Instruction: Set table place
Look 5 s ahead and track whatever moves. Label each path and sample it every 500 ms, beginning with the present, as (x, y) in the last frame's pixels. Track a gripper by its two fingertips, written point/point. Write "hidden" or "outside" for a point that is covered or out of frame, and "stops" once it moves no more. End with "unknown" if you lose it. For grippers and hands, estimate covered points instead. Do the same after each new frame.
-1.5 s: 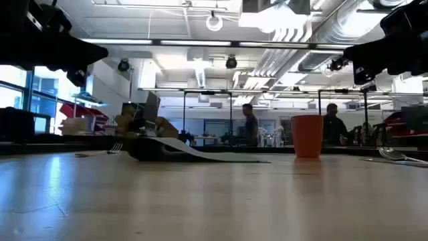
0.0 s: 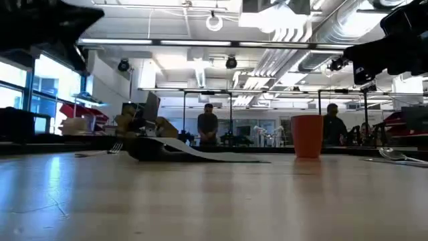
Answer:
fork with orange handle: (99, 152) (99, 152) (99, 152) (99, 152) (97, 145) (115, 98) (182, 66) (204, 61) (225, 57) (232, 55) (229, 52)
left gripper: (104, 12)/(87, 75) (108, 55)/(92, 98) (113, 99)/(97, 120) (118, 142)/(102, 143) (108, 147)/(105, 147) (138, 92)/(134, 92) (195, 57)/(191, 58) (217, 49)/(213, 51) (239, 41)/(235, 43) (245, 40)/(242, 42) (242, 42)/(239, 43)
right gripper: (344, 52)/(345, 55) (344, 52)/(345, 55) (343, 52)/(345, 55) (343, 52)/(344, 55) (343, 52)/(344, 55) (334, 58)/(336, 61) (333, 58)/(335, 61) (307, 34)/(314, 36) (281, 11)/(293, 12) (261, 9)/(276, 15) (251, 21)/(264, 34)

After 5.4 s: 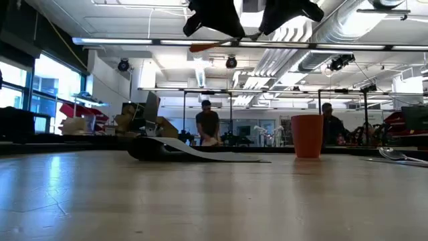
fork with orange handle: (226, 42) (257, 77) (314, 159) (318, 160) (326, 159) (350, 151) (291, 79) (259, 61) (254, 62) stops
left gripper: (245, 36)/(241, 37) (243, 37)/(239, 41) (231, 25)/(227, 28) (207, 22)/(203, 25) (188, 20)/(184, 23) (190, 25)/(186, 27) (232, 22)/(228, 30) (257, 43)/(248, 53) (261, 62)/(253, 70) (255, 71)/(249, 76) (251, 78)/(244, 83)
right gripper: (260, 30)/(265, 34) (276, 37)/(280, 39) (361, 89)/(364, 90) (341, 121)/(359, 125) (324, 146)/(351, 150) (316, 137)/(330, 139) (294, 65)/(299, 66) (276, 37)/(278, 39) (272, 33)/(275, 36) (271, 32)/(274, 35) (270, 30)/(276, 37)

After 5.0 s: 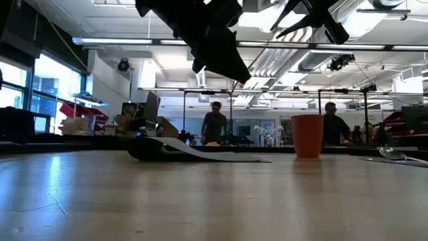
fork with orange handle: (253, 64) (258, 62) (260, 60) (261, 57) (304, 91) (349, 131) (351, 143) (353, 145) (353, 150) (345, 156) (344, 157)
left gripper: (251, 78)/(244, 83) (249, 78)/(244, 83) (248, 79)/(243, 83) (250, 76)/(245, 80) (245, 81)/(239, 86) (233, 88)/(227, 95) (228, 90)/(220, 97) (228, 90)/(220, 97) (228, 90)/(220, 97) (226, 90)/(218, 97) (205, 78)/(198, 86)
right gripper: (270, 30)/(276, 37) (285, 19)/(295, 23) (288, 20)/(300, 27) (278, 30)/(287, 38) (311, 54)/(326, 61) (362, 103)/(384, 110) (383, 129)/(402, 137) (384, 136)/(404, 143) (382, 139)/(399, 144) (379, 139)/(389, 144) (363, 116)/(368, 118)

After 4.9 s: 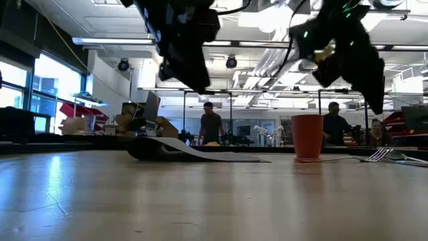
fork with orange handle: (344, 157) (344, 157) (340, 156) (363, 156) (406, 159) (412, 163) (411, 163) (410, 163) (407, 163) (397, 162) (375, 161)
left gripper: (209, 86)/(202, 94) (188, 46)/(183, 53) (183, 45)/(178, 52) (180, 45)/(175, 52) (180, 45)/(176, 51) (183, 42)/(178, 49) (187, 38)/(182, 45) (190, 33)/(186, 41) (192, 31)/(188, 40) stops
right gripper: (376, 112)/(380, 114) (314, 131)/(318, 133) (304, 149)/(309, 150) (332, 162)/(336, 163) (398, 162)/(403, 163) (420, 156)/(427, 159) (412, 159)/(426, 160) (404, 161)/(425, 162) (401, 164)/(416, 163) (392, 164)/(400, 163) (372, 162)/(378, 162)

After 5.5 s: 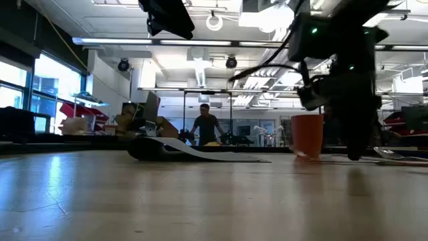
fork with orange handle: (353, 159) (358, 161) (366, 156) (373, 154) (381, 161) (388, 161) stops
orange cloth napkin: hidden hidden hidden hidden hidden hidden hidden hidden (32, 155) (44, 159) (50, 160)
left gripper: (195, 29)/(190, 39) (195, 28)/(191, 38) (195, 28)/(191, 38) (190, 32)/(185, 41) (162, 46)/(158, 51) (120, 53)/(116, 56) (56, 66)/(51, 66) outside (64, 144)/(28, 141) (51, 144)/(22, 143) (53, 147)/(47, 148)
right gripper: (352, 159)/(356, 160) (350, 165)/(354, 165) (358, 159)/(362, 160) (366, 157)/(371, 158) (377, 163)/(384, 164) (381, 150)/(396, 151) (343, 97)/(360, 112) (301, 54)/(310, 78) (290, 38)/(299, 66) stops

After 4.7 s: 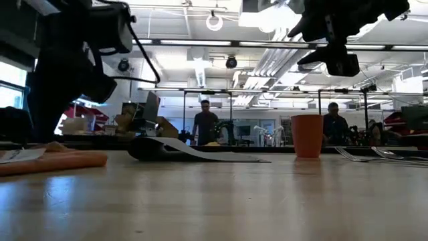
orange cloth napkin: (48, 160) (79, 135) (152, 73) (146, 92) (145, 125) (157, 137) (152, 144) (148, 144) (165, 142) (196, 138) (215, 135)
left gripper: (45, 145)/(20, 144) (53, 147)/(47, 148) outside (131, 24)/(119, 27) outside outside outside outside outside outside outside
right gripper: (288, 37)/(298, 64) (288, 38)/(297, 65) (287, 39)/(297, 65) (289, 40)/(298, 67) (275, 49)/(288, 73) (263, 56)/(277, 76) (238, 74)/(253, 91) (199, 104)/(216, 115) (182, 112)/(197, 119) (179, 106)/(190, 109) (178, 102)/(186, 103)

